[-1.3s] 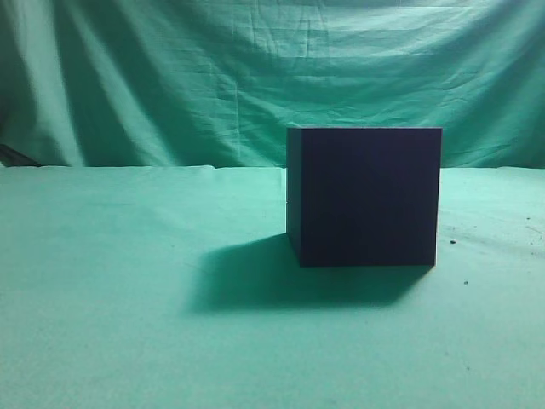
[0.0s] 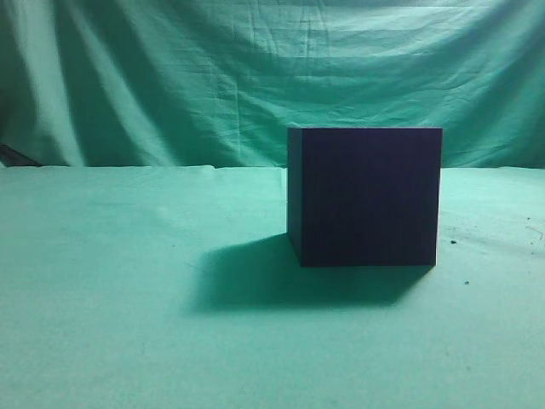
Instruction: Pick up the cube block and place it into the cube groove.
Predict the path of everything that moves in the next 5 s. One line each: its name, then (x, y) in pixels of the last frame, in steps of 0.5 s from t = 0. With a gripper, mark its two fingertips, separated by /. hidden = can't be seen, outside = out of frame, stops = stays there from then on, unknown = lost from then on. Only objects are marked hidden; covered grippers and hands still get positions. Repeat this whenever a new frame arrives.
purple cube block: hidden hidden hidden hidden hidden hidden (526, 75) (395, 10) (373, 37) (357, 65) (367, 85)
robot gripper: outside outside outside outside outside outside (519, 58)/(543, 58) outside outside (311, 50)/(409, 54) (321, 72)/(417, 73)

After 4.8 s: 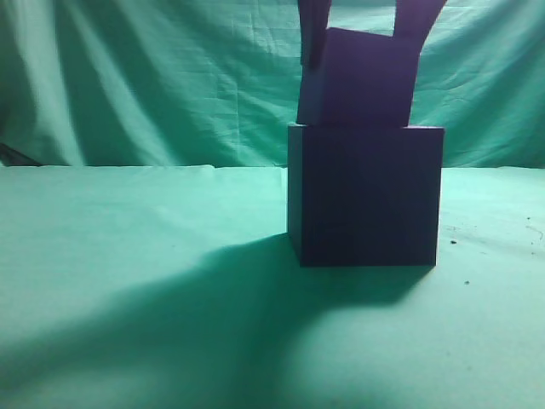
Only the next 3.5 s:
purple cube block: (359, 82) (377, 87) hidden hidden hidden hidden hidden hidden
dark box with cube groove: (365, 195) (378, 195) (384, 196) stops
robot gripper: (312, 68)/(409, 70) (332, 75)/(426, 76) (293, 49)/(425, 57) outside outside outside outside outside

